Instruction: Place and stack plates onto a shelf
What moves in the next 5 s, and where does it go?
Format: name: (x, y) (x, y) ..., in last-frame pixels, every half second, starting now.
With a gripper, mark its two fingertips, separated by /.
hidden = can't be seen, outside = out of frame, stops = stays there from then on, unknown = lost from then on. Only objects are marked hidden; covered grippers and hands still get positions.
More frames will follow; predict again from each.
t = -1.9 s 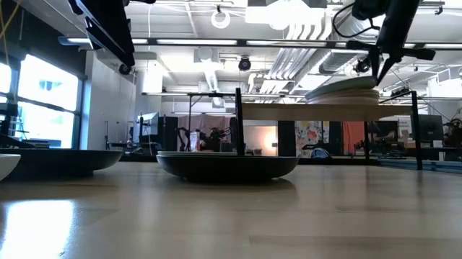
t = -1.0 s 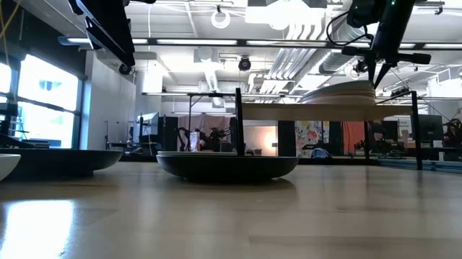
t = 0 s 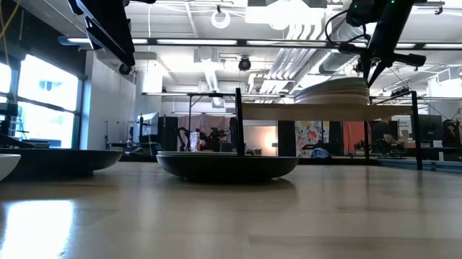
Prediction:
grey plate: (331, 89) (330, 88) (331, 88) (334, 88) (335, 89) (336, 90) (337, 90) (338, 90) stops
robot's right gripper: (365, 90)/(365, 90) (364, 90)/(364, 90) (365, 90)/(366, 90) (368, 91)/(368, 91) (369, 91)/(369, 91) (370, 91)/(370, 91) (371, 91)/(371, 91) (372, 92)/(372, 92) (369, 89)/(380, 91) (353, 68)/(364, 74) (340, 57)/(348, 66)

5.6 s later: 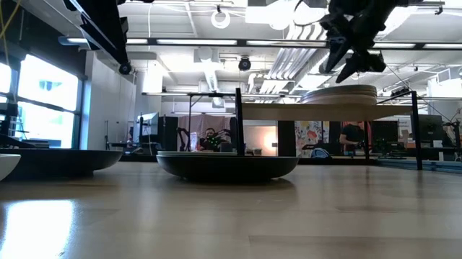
green plate: (197, 158) (197, 158) (197, 158) (197, 158) (197, 158) (197, 158) (197, 158) (197, 158) (197, 158) (196, 158) (185, 158)
robot's left gripper: (125, 61)/(122, 48) (126, 61)/(124, 48) (125, 61)/(125, 48) (138, 54)/(137, 40) (152, 43)/(154, 27) (175, 70)/(178, 66) (181, 89)/(181, 89) (178, 120)/(176, 121) (171, 154)/(167, 157) (177, 156)/(173, 160) (174, 159)/(174, 159)
robot's right gripper: (327, 73)/(336, 81) (324, 88)/(333, 94) (330, 91)/(339, 97) (332, 87)/(341, 94) (314, 54)/(320, 66) (310, 40)/(314, 54) (308, 48)/(313, 60) (307, 50)/(313, 61) (307, 50)/(313, 61) (307, 49)/(314, 60) (308, 46)/(314, 58)

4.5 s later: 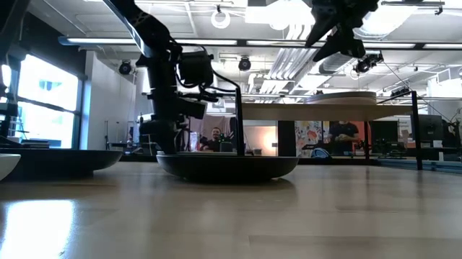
green plate: (196, 158) (184, 158) (180, 158) (177, 135) (174, 112) (187, 88) (210, 64) (233, 40) (263, 46) (283, 68) (281, 78)
robot's left gripper: (177, 156)/(173, 160) (174, 159)/(174, 159) (171, 157)/(171, 157) (167, 135)/(167, 135) (166, 113)/(166, 113) (187, 76)/(187, 76) (206, 47)/(206, 47) (228, 32)/(228, 32) (256, 57)/(256, 57) (268, 83)/(268, 83) (268, 91)/(268, 91)
robot's right gripper: (307, 49)/(314, 60) (308, 46)/(314, 58) (308, 46)/(314, 58) (308, 46)/(314, 58) (309, 47)/(315, 59) (310, 52)/(317, 62) (306, 52)/(313, 61) (309, 2)/(313, 15) outside outside outside/(331, 13)

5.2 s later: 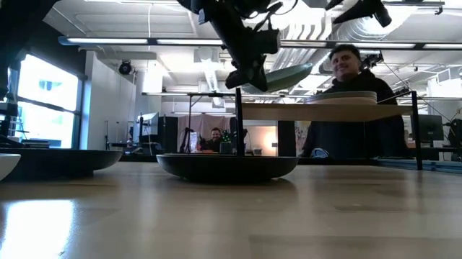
grey plate: (340, 98) (340, 98) (340, 98) (340, 98) (340, 98) (340, 98) (342, 97) (344, 96) (346, 96) (346, 96) (350, 96)
green plate: (276, 79) (281, 60) (282, 58) (282, 60) (286, 67) (290, 74) (285, 82) (280, 90) (276, 95) (277, 94) (282, 96)
robot's left gripper: (266, 88)/(266, 88) (264, 71)/(264, 71) (263, 69)/(263, 69) (263, 70)/(263, 70) (263, 67)/(261, 72) (250, 59)/(249, 67) (225, 43)/(226, 50) (203, 30)/(206, 36) (203, 32)/(206, 38) (198, 35)/(200, 41) (195, 37)/(197, 43)
robot's right gripper: (325, 11)/(332, 22) (310, 42)/(319, 49) (311, 53)/(314, 55) (312, 60)/(312, 60) (313, 64)/(313, 64) (321, 72)/(321, 72) (305, 78)/(305, 78) (302, 97)/(302, 97) (306, 100)/(306, 100) (307, 97)/(307, 97) (313, 100)/(313, 100)

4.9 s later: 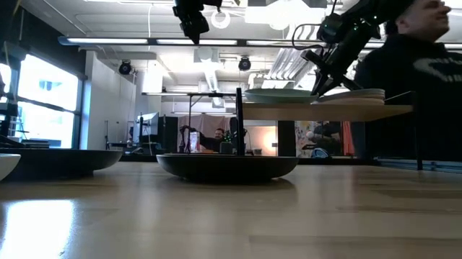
robot's left gripper: (195, 37)/(197, 43) (196, 38)/(198, 44) (196, 38)/(198, 44) (197, 39)/(198, 45) (197, 39)/(198, 44) (194, 50)/(196, 54) (164, 61)/(167, 62) (140, 77)/(143, 78) (107, 92)/(109, 95) (77, 96)/(81, 100) (103, 109)/(116, 108)
robot's right gripper: (313, 100)/(313, 100) (312, 97)/(312, 97) (310, 96)/(310, 96) (310, 96)/(310, 96) (307, 94)/(311, 97) (302, 83)/(306, 87) (305, 46)/(307, 52) (308, 47)/(310, 53) (304, 57)/(307, 67) stops

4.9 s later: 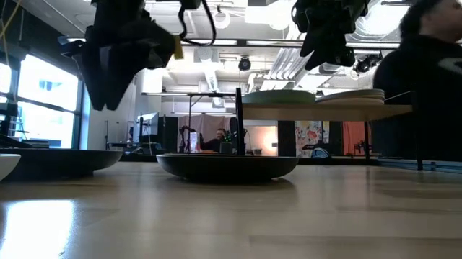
black plate: (49, 163) (49, 163) (49, 163) (49, 163) (48, 163) (46, 163) (71, 139) (116, 101) (160, 62) (187, 40) (205, 35)
robot's left gripper: (99, 109)/(110, 109) (111, 114)/(125, 114) (102, 139)/(116, 143) (98, 153)/(111, 159) (99, 156)/(110, 161) (86, 164)/(96, 170) (75, 163)/(75, 163) (121, 99)/(121, 99) (160, 60)/(160, 60) (175, 43)/(175, 44) (194, 37)/(194, 38)
robot's right gripper: (303, 58)/(307, 68) (303, 58)/(307, 68) (303, 58)/(307, 68) (303, 58)/(307, 68) (303, 57)/(307, 68) (301, 57)/(305, 67) (301, 57)/(305, 67) (277, 43)/(281, 54) (259, 14)/(262, 24) outside outside

